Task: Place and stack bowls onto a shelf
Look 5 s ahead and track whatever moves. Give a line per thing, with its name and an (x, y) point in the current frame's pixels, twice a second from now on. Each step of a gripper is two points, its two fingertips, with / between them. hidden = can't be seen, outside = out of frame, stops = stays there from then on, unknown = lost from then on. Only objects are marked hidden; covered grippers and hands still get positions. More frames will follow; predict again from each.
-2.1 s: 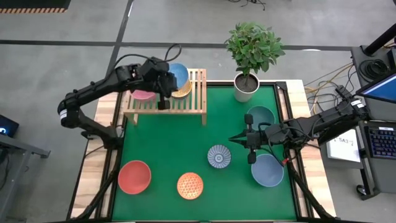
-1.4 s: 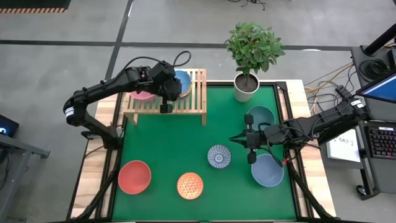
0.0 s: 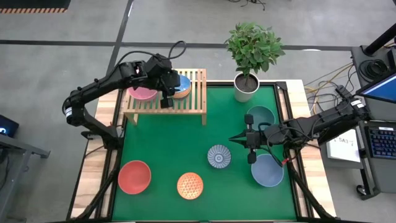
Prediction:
light blue patterned bowl: (178, 86) (178, 86) (177, 89) (177, 94) stops
yellow patterned bowl: (179, 89) (179, 89) (178, 92) (178, 97) stops
red bowl: (134, 177) (134, 177) (134, 177) (134, 177) (134, 177) (134, 177) (134, 177) (134, 177) (139, 173) (153, 148) (153, 116)
robot's left gripper: (179, 86)/(180, 89) (179, 94)/(179, 94) (176, 97)/(176, 97) (172, 128)/(172, 128) (167, 155)/(167, 155) (160, 174)/(160, 174) (147, 181)/(151, 184) (149, 179)/(154, 184) (150, 182)/(150, 182) (157, 166)/(157, 166) (157, 111)/(157, 111)
robot's right gripper: (229, 140)/(229, 140) (229, 140)/(229, 140) (229, 140)/(229, 140) (226, 142)/(226, 142) (224, 139)/(224, 139) (224, 133)/(224, 133) stops

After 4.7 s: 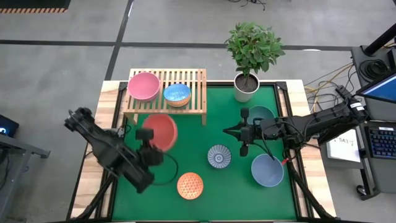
red bowl: (160, 133) (149, 105) (139, 77) (141, 80) (142, 82) stops
robot's left gripper: (162, 150)/(162, 150) (149, 91)/(149, 91) (147, 86)/(147, 86) (149, 89)/(149, 89) (147, 86)/(149, 89) (147, 84)/(150, 88) (153, 82)/(153, 82) (155, 87)/(155, 87) (157, 100)/(157, 100) (167, 132)/(167, 132) (166, 154)/(166, 154)
robot's right gripper: (222, 130)/(222, 130) (222, 130)/(222, 130) (222, 130)/(222, 130) (222, 130)/(222, 130) (222, 130)/(222, 130) (222, 130)/(222, 130) (222, 130)/(222, 130) (222, 130)/(222, 130) (222, 130)/(222, 130) (220, 135)/(220, 135) (211, 141)/(211, 141)

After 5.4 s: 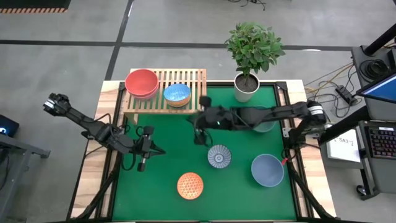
light blue patterned bowl: (177, 94) (177, 93) (177, 93) (177, 91) (178, 86) (179, 82) stops
yellow patterned bowl: (178, 97) (177, 96) (177, 96) (177, 95) (178, 90) (179, 87) stops
robot's right gripper: (185, 118)/(185, 118) (178, 99)/(178, 99) (179, 101)/(179, 101) (176, 113)/(176, 113) (178, 100)/(178, 100) (179, 108)/(179, 108) (186, 131)/(186, 131) (202, 147)/(203, 144) (206, 160)/(211, 155) (206, 167)/(210, 163) (207, 164)/(207, 164)

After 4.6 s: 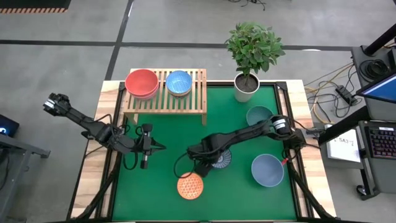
navy striped bowl: (219, 156) (212, 154) (201, 129) (191, 104) (180, 79) stops
robot's left gripper: (166, 148)/(166, 148) (166, 148)/(166, 148) (167, 147)/(167, 147) (167, 145)/(167, 145) (167, 145)/(167, 145) (167, 145)/(167, 145) (167, 145)/(167, 145) (169, 146)/(169, 146) (176, 156)/(176, 158) (183, 162)/(183, 169) (188, 172)/(188, 179)
robot's right gripper: (206, 167)/(209, 163) (205, 163)/(205, 163) (182, 126)/(182, 125) (179, 89)/(179, 89) (178, 89)/(179, 87) (177, 90)/(178, 85) (174, 89)/(175, 85) (186, 116)/(186, 114) (213, 148)/(213, 146) (219, 149)/(218, 147) (217, 150)/(217, 148)

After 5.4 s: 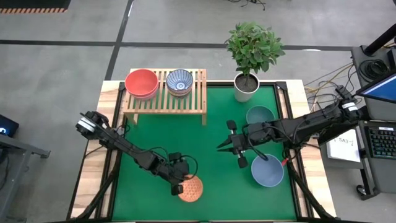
orange patterned bowl: (190, 188) (187, 183) (185, 110) (179, 76) stops
robot's left gripper: (188, 177)/(189, 179) (189, 170)/(189, 170) (177, 93)/(177, 93) (171, 65)/(171, 65) (170, 66)/(170, 66) (172, 68)/(173, 69) (168, 65)/(171, 68) (169, 100)/(171, 104) (168, 140)/(168, 144) (168, 146)/(168, 150) (169, 149)/(169, 151)
robot's right gripper: (217, 150)/(216, 149) (217, 150)/(217, 149) (219, 139)/(219, 138) (221, 136)/(221, 135) (222, 136)/(222, 134) (222, 136)/(222, 134) (222, 136)/(222, 134) (221, 135)/(221, 134) stops

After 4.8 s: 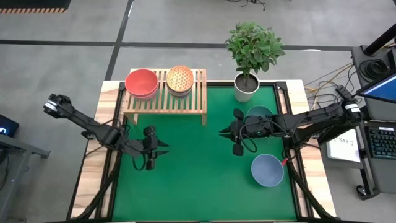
teal bowl: (260, 119) (260, 119) (260, 119) (260, 119) (260, 119) (260, 119) (239, 129) (215, 144) (206, 152) (197, 161) (192, 162)
robot's left gripper: (169, 147)/(169, 151) (167, 144)/(167, 144) (165, 136)/(165, 136) (165, 134)/(165, 134) (164, 131)/(164, 131) (164, 131)/(164, 131) (163, 130)/(163, 130) (167, 137)/(167, 143) (176, 143)/(174, 151) (184, 159)/(182, 165) (182, 166)/(182, 166)
robot's right gripper: (219, 134)/(219, 133) (220, 134)/(220, 133) (226, 144)/(226, 143) (242, 139)/(243, 138) (244, 125)/(247, 124) (244, 124)/(248, 120) (243, 132)/(243, 132) (212, 164)/(212, 164) (205, 171)/(205, 171) (203, 171)/(203, 171) (202, 170)/(199, 167)

